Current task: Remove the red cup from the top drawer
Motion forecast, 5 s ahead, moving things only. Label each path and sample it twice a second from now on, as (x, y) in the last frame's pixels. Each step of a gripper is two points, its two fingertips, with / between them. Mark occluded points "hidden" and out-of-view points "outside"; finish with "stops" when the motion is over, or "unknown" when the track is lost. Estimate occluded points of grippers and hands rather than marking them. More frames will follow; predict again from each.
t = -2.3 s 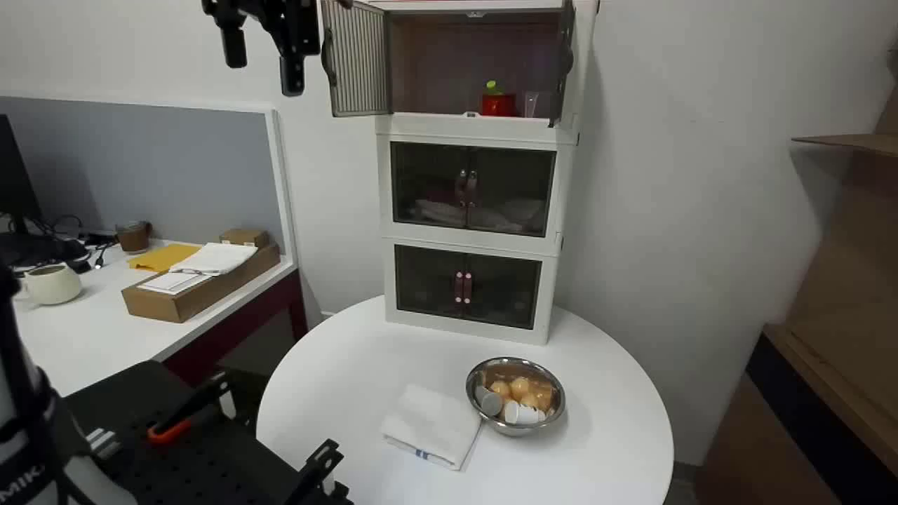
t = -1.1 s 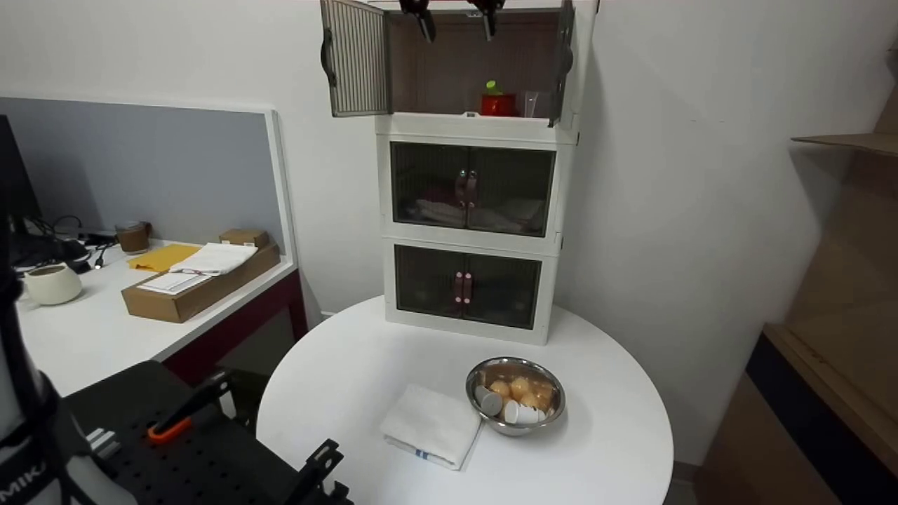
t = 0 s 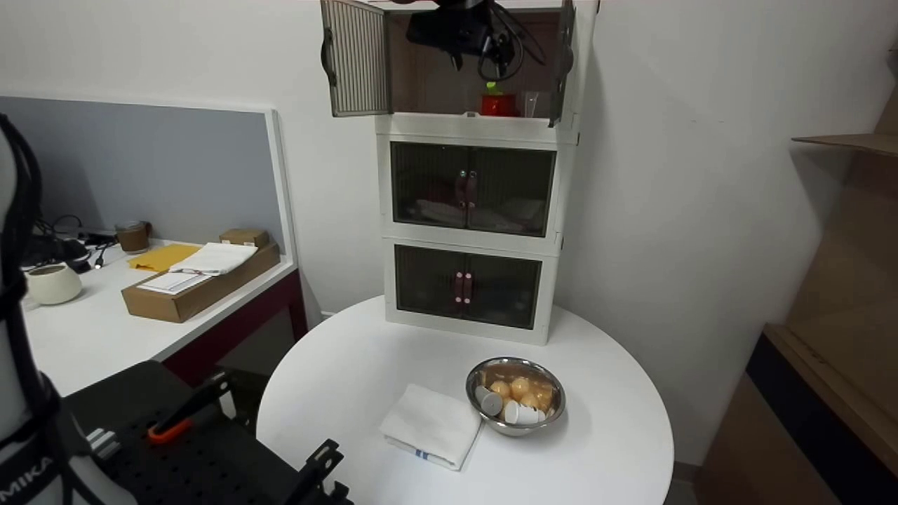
red cup: (498, 108) (498, 108) (498, 108) (498, 108) (498, 108) (499, 108) (502, 105) (495, 84) (489, 79) (501, 93) (522, 104)
gripper: (500, 76)/(462, 68) (503, 77)/(465, 70) (515, 88)/(477, 82) (517, 99)/(481, 93) (516, 104)/(482, 98) (502, 102)/(486, 100) (500, 100)/(495, 99) (492, 70)/(487, 69) (481, 62)/(475, 61) (502, 74)/(496, 73) (509, 80)/(503, 79)

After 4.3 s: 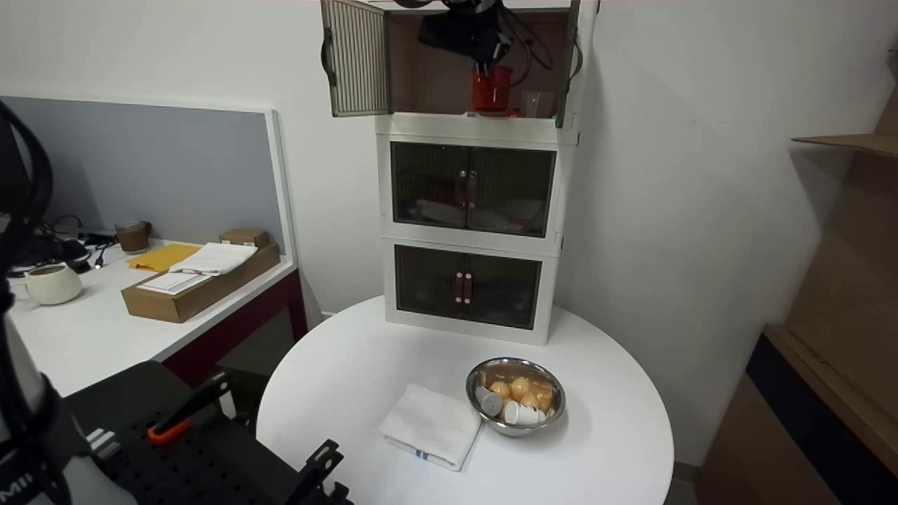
red cup: (491, 88) (512, 99) (533, 109) (575, 162) (611, 219) (645, 276) (643, 330) (622, 371) (601, 399) (590, 409) (591, 411)
green plastic utensil: hidden hidden hidden (569, 146) (603, 201) (635, 256) (633, 310) (613, 351) (594, 379) (582, 390) (587, 393)
gripper: (489, 73)/(483, 72) (510, 74)/(503, 73) (522, 92)/(516, 91) (558, 159)/(552, 157) (580, 210)/(575, 208) (623, 256)/(618, 253) (623, 310)/(618, 307) (605, 356)/(600, 353) (584, 377)/(579, 374) (574, 395)/(569, 392) (579, 393)/(571, 387)

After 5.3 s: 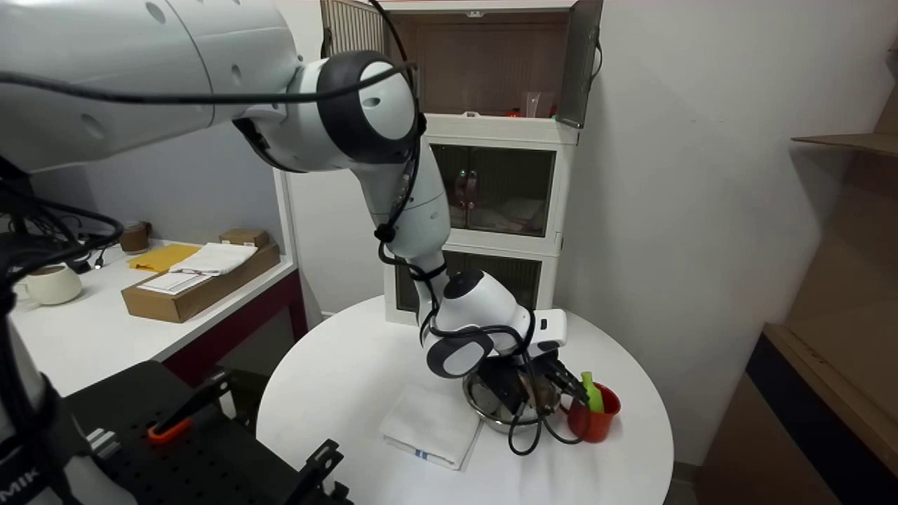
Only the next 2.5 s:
gripper: (585, 396)/(567, 383) (585, 379)/(555, 359) (581, 277)/(546, 261) (503, 190)/(471, 172) (451, 154)/(415, 132) (460, 82)/(409, 71)

